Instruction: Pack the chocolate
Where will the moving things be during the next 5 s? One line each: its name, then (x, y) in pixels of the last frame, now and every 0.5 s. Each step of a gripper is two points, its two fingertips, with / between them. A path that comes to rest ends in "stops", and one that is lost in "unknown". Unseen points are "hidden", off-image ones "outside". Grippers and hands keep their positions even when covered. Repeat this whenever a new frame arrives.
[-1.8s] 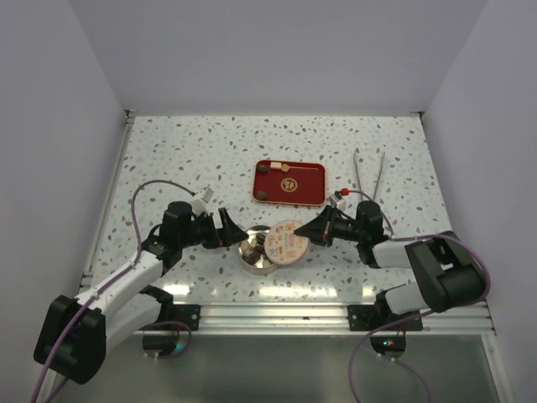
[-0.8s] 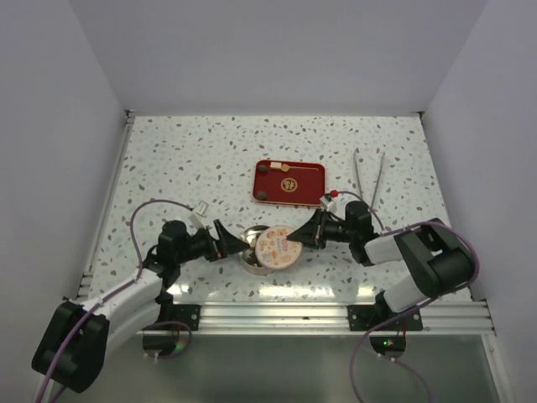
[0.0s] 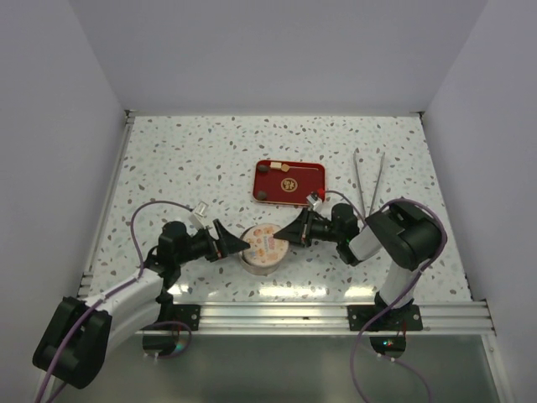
robot's left gripper: (237, 248)/(249, 244) (237, 248)/(249, 243) (237, 246)/(249, 241) (237, 244)/(249, 238) (237, 238)/(253, 234) stops

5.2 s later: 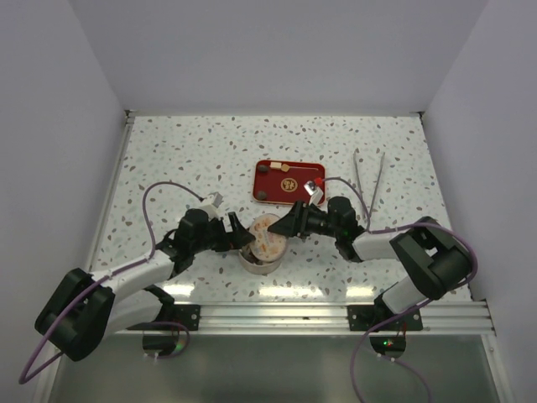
round patterned pink lid: (268, 238) (274, 239) (275, 240) (277, 240) (275, 232) (270, 222) (263, 219) (261, 220) (262, 228) (265, 235) (266, 242)
robot's left gripper: (234, 238)/(254, 236) (234, 239)/(253, 237) (233, 238)/(253, 237) (237, 224)/(256, 227) (238, 222)/(253, 229) (244, 231)/(252, 235) (247, 228)/(252, 230) (249, 223)/(253, 224) (250, 224)/(252, 225) (250, 230)/(251, 230) (248, 238)/(250, 238)
robot's right gripper: (269, 229)/(277, 229) (269, 228)/(277, 229) (274, 236)/(277, 237) (276, 235)/(277, 236) (274, 226)/(275, 227) (272, 212)/(272, 213) (261, 216)/(261, 218) (260, 214)/(260, 215) (261, 225)/(266, 228) (266, 233)/(273, 235) (266, 239)/(274, 241)

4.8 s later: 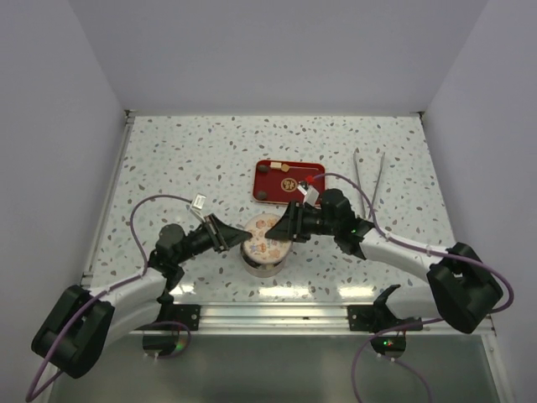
robot's left gripper: (249, 234)/(251, 233) (247, 241)/(250, 240) (246, 238)/(249, 238) (245, 238)/(249, 238) (245, 243)/(249, 242) stops
robot's right gripper: (266, 235)/(274, 237) (266, 242)/(275, 244) (263, 240)/(273, 242) (263, 239)/(272, 241) (264, 244)/(274, 246) (264, 245)/(274, 247) (264, 245)/(275, 247) (264, 246)/(275, 248) (262, 245)/(275, 246) stops

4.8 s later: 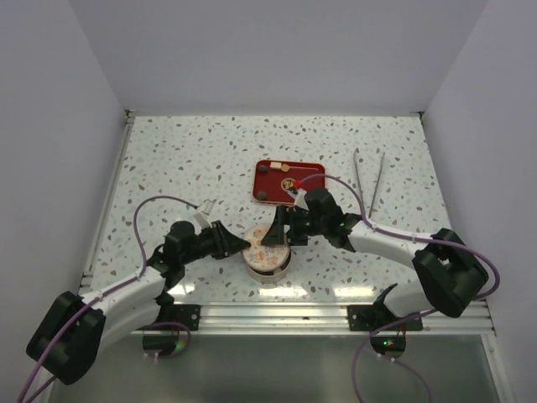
robot's right gripper: (262, 243)/(277, 244) (265, 244)/(280, 244) (271, 246)/(287, 245) (271, 242)/(288, 241) (273, 242)/(290, 240) (272, 247)/(288, 247) (271, 248)/(288, 248) (271, 252)/(288, 252) stops

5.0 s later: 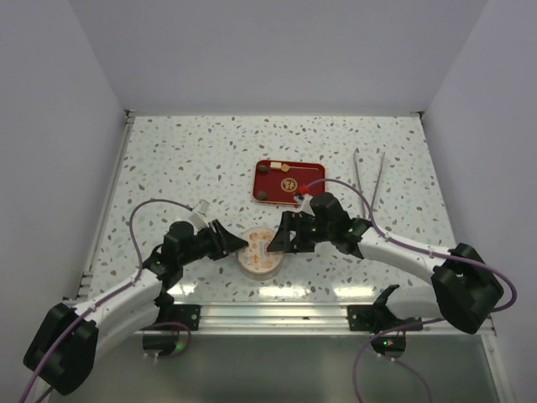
round metal chocolate tin: (259, 256) (256, 255) (252, 255) (250, 254) stops
robot's left gripper: (241, 244)/(247, 242) (240, 242)/(247, 240) (236, 239)/(246, 236) (233, 237)/(246, 234) (231, 235)/(243, 233) (226, 235)/(239, 233) (220, 232)/(234, 230) (216, 232)/(232, 230) (221, 236)/(236, 235) stops

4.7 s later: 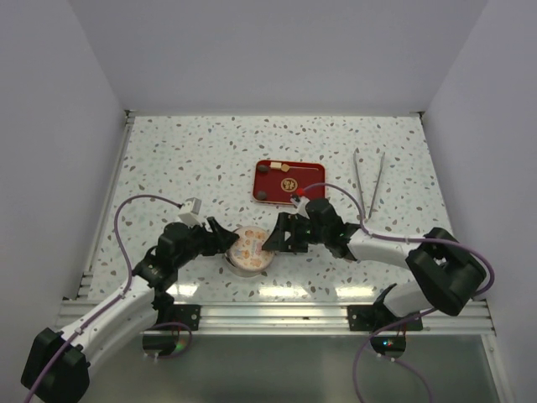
robot's right gripper: (262, 248)/(278, 249) (260, 249)/(275, 250) (259, 251)/(274, 253) (256, 249)/(272, 251) (255, 248)/(271, 249) (255, 248)/(271, 250) (254, 247)/(270, 248) (259, 252)/(277, 251) (255, 250)/(276, 247) (258, 249)/(279, 246) (268, 247)/(290, 242)

